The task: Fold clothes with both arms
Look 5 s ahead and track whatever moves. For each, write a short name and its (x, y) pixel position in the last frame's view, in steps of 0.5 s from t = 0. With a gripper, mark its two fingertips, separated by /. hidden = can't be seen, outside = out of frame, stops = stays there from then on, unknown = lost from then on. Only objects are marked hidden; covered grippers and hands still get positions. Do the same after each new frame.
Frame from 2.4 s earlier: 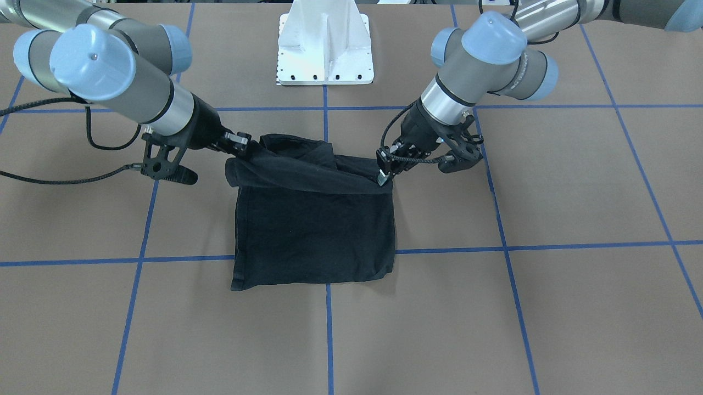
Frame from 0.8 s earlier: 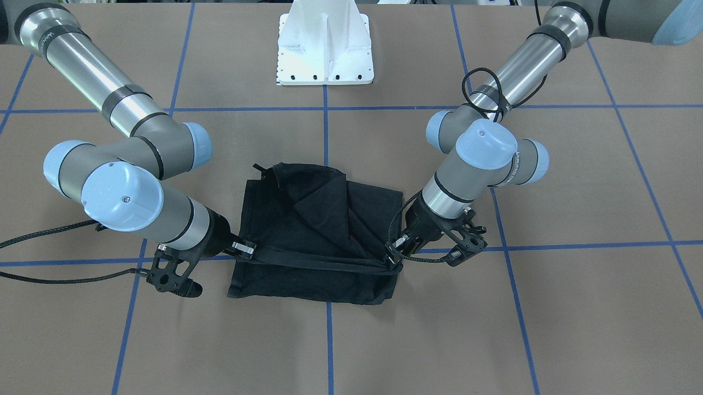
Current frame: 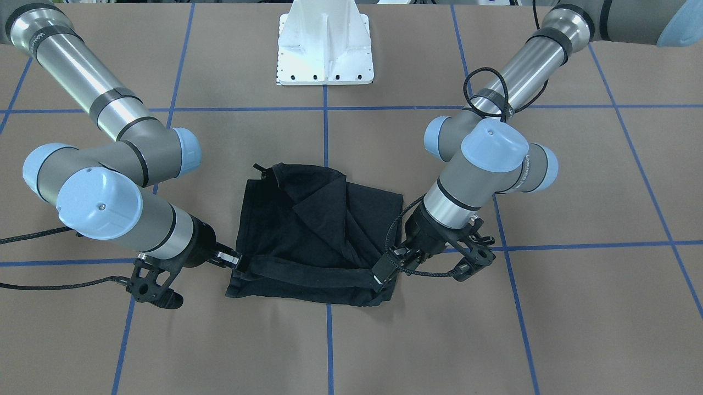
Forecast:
robot's left gripper: (402, 275)/(376, 288) (418, 277)/(389, 293) (445, 268)/(416, 281) (477, 255)/(451, 265) (487, 252)/(461, 263) (489, 251)/(464, 262) (489, 250)/(464, 261) (488, 250)/(463, 260) (487, 249)/(462, 260) (483, 249)/(457, 259) (478, 246)/(452, 254)
robot's right gripper: (244, 264)/(230, 259) (300, 237)/(260, 230) (348, 202)/(308, 202) (374, 161)/(336, 164) (363, 173)/(331, 179) (360, 180)/(334, 187) (355, 181)/(332, 188) (345, 186)/(332, 190) (337, 191)/(335, 192) (321, 205)/(319, 205) (266, 241)/(265, 242)

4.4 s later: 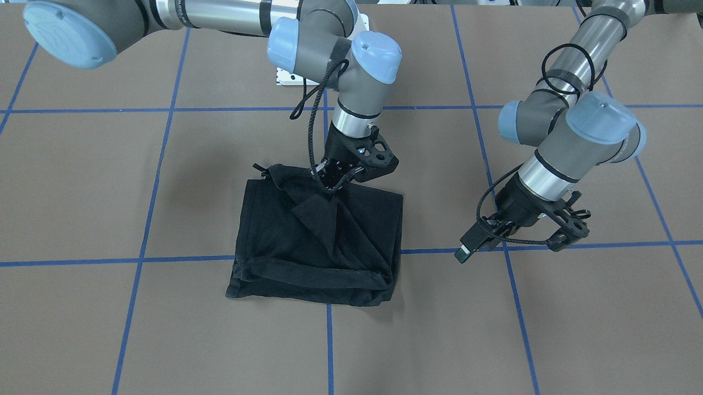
robot's left gripper: (485, 249)/(459, 259) (479, 246)/(453, 255) (477, 245)/(450, 253) (473, 245)/(445, 252) (433, 246)/(404, 250) (373, 263)/(368, 264) (369, 289)/(369, 289) (363, 288)/(363, 288) (352, 284)/(352, 284) (376, 305)/(376, 305) (412, 331)/(412, 331)
robot's right gripper: (327, 199)/(325, 200) (279, 234)/(278, 235) (244, 256)/(242, 257) (255, 262)/(231, 269) (254, 265)/(207, 279) (241, 271)/(190, 285) (238, 271)/(186, 286) (237, 272)/(185, 286) stops

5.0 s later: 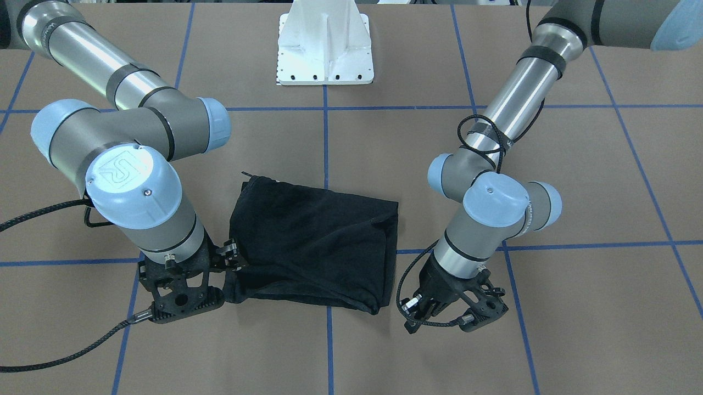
robot's left gripper: (409, 329)/(409, 329) (467, 340)/(467, 340) (552, 316)/(536, 319) (662, 278)/(620, 271) outside/(682, 256) outside outside outside outside outside outside
robot's right gripper: (233, 273)/(181, 287) (206, 285)/(151, 299) (140, 293)/(81, 309) (48, 281)/outside outside outside outside outside outside outside outside

